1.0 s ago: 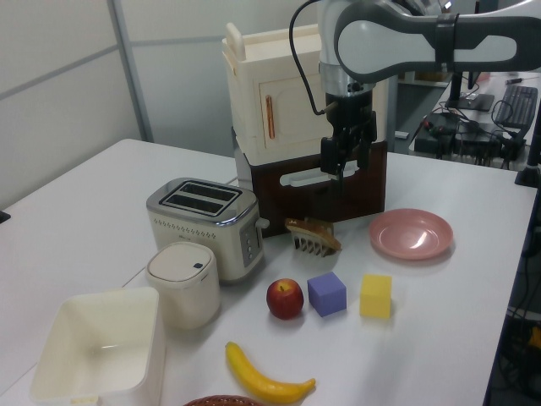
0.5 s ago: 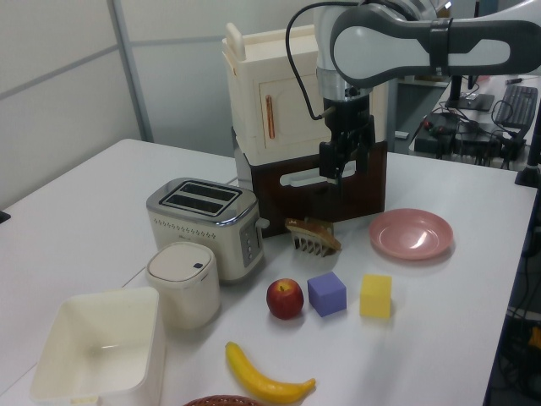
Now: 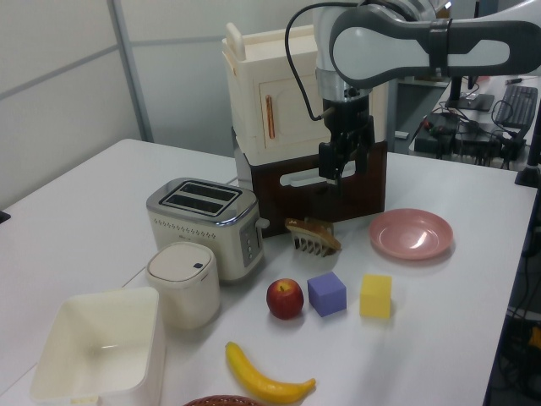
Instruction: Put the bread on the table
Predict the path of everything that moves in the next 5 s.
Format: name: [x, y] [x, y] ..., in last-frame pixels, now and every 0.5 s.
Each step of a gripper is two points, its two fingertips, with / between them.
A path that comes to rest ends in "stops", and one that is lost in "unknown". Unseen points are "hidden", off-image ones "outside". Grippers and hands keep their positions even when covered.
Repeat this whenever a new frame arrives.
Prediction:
ridged bread roll: hidden hidden hidden hidden hidden hidden hidden hidden hidden [279, 363] [303, 349]
gripper: [362, 172]/[338, 194] [334, 199]/[311, 225] [292, 272]/[263, 308] [293, 372]/outside outside outside outside outside outside [279, 338]/[273, 345] [311, 270]/[294, 290]

